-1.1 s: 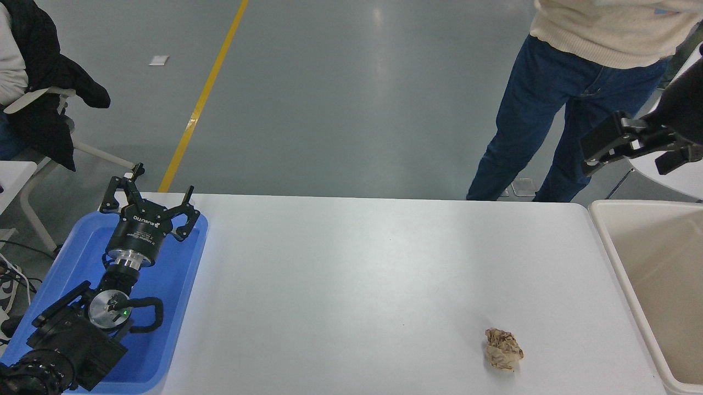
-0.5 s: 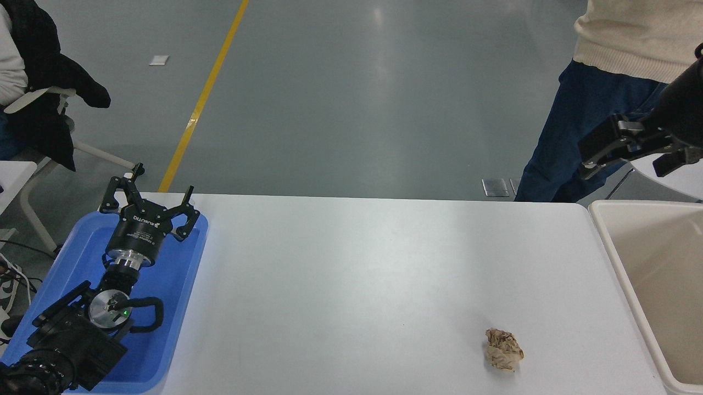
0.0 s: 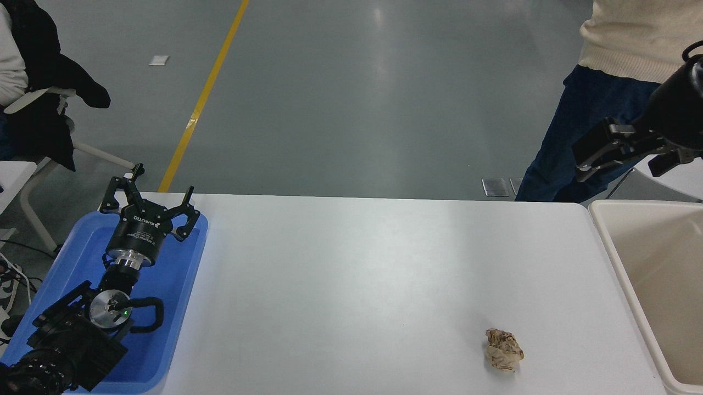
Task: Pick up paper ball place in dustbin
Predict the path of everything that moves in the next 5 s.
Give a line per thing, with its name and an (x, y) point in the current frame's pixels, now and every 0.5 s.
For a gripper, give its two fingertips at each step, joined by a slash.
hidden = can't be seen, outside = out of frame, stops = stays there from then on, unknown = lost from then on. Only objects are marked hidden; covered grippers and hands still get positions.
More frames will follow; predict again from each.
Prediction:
crumpled brown paper ball: (504, 350) (504, 350) (504, 350) (504, 350) (504, 350) (504, 350) (506, 351) (510, 354) (517, 359) (527, 363) (550, 316)
robot's right gripper: (583, 173)/(653, 170) (583, 177)/(654, 174) (565, 240)/(629, 240) (521, 282)/(572, 285) (487, 319)/(533, 323) (476, 331)/(519, 336) (479, 340)/(519, 343) (490, 343)/(527, 345) (513, 357)/(513, 357) (521, 358)/(521, 358) (542, 314)/(542, 314)

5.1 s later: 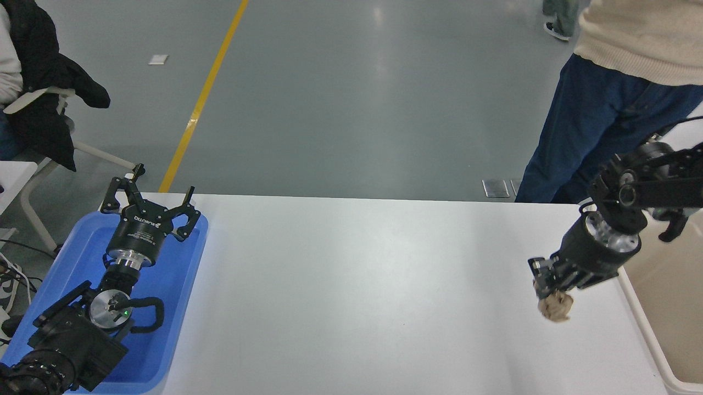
crumpled brown paper ball: (555, 304) (587, 247) (613, 214) hidden hidden hidden hidden hidden hidden hidden hidden
robot's right gripper: (546, 296)/(546, 296) (579, 235)/(579, 235) (604, 204)/(604, 204) outside outside outside outside outside (702, 229)/outside (642, 168)/(620, 207) (581, 155)/(545, 186)

